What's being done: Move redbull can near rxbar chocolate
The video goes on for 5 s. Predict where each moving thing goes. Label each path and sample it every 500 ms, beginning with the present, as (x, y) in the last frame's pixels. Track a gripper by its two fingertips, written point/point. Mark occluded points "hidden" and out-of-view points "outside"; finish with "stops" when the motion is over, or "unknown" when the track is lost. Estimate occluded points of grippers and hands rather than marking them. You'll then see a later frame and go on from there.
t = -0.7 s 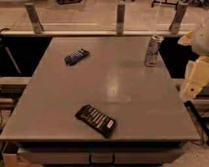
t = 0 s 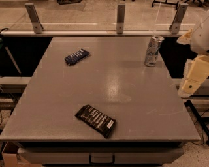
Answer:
silver redbull can: (153, 51) (153, 51) (153, 51) (153, 51) (153, 51) (153, 51) (152, 48) (150, 45) (145, 43) (131, 42) (101, 37)
robot gripper: (182, 94)/(178, 41) (172, 79)/(173, 35) (160, 69)/(167, 32) (152, 65)/(165, 32) (148, 62)/(161, 35) (145, 59)/(155, 41) (143, 53)/(151, 41) (142, 48)/(148, 38) (137, 46)/(143, 37) (123, 45)/(129, 36) (93, 41)/(99, 32)

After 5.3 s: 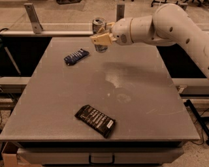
silver redbull can: (100, 35) (95, 39) (87, 44) (86, 59) (88, 72) (90, 80) (92, 86) (95, 87) stops
robot gripper: (91, 39)/(98, 30) (86, 43)/(92, 34) (77, 49)/(84, 39) (75, 64)/(82, 54) (76, 77)/(84, 67) (79, 86)/(87, 76) (81, 92)/(88, 82) (86, 97)/(95, 79) (92, 108)/(104, 69) (115, 88)/(134, 44) (139, 68)/(165, 20)

